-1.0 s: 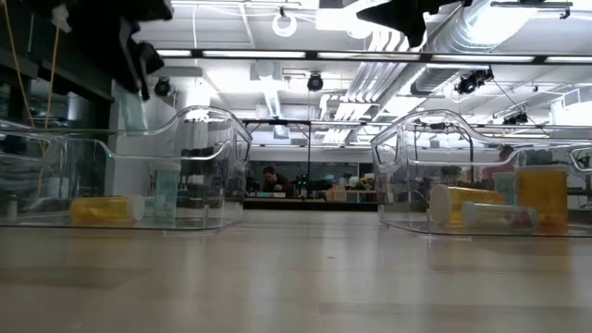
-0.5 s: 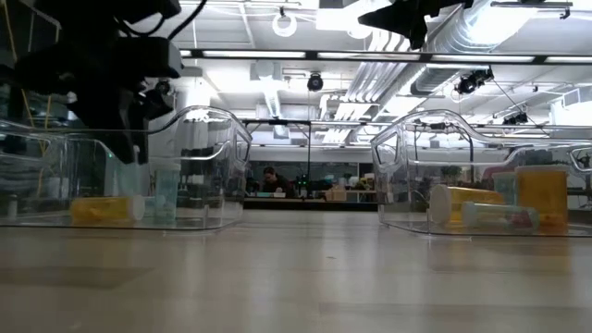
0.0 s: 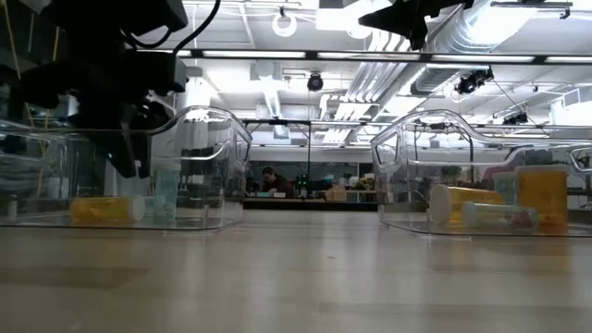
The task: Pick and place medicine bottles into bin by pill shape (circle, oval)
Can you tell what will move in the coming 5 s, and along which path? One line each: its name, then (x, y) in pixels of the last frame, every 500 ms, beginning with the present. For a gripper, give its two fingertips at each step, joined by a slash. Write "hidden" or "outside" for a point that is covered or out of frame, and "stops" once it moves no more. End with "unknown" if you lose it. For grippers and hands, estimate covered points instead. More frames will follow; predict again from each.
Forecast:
robot's left gripper: (146, 179)/(134, 179) (155, 152)/(139, 147) (213, 12)/outside outside outside outside outside (166, 8)/(165, 8) (139, 28)/(139, 28) (142, 55)/(142, 54) (142, 58)/(142, 58)
robot's right gripper: outside/(357, 22) outside/(357, 22) outside/(357, 21) outside/(356, 20) outside/(356, 20) outside/(356, 20) outside/(356, 21) outside/(356, 21) (355, 7)/(355, 9) (373, 34)/(373, 34) (445, 45)/(445, 45)

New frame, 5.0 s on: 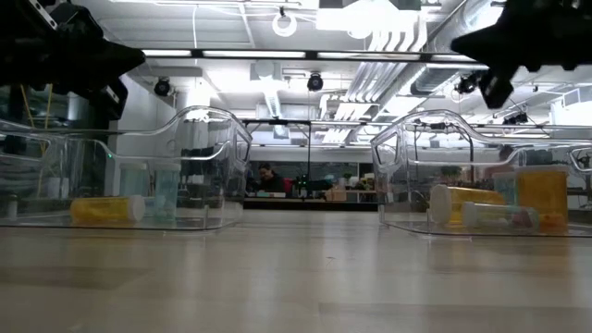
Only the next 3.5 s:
robot's right gripper: (445, 45)/(445, 45) (475, 62)/(475, 62) (471, 83)/(471, 83) stops

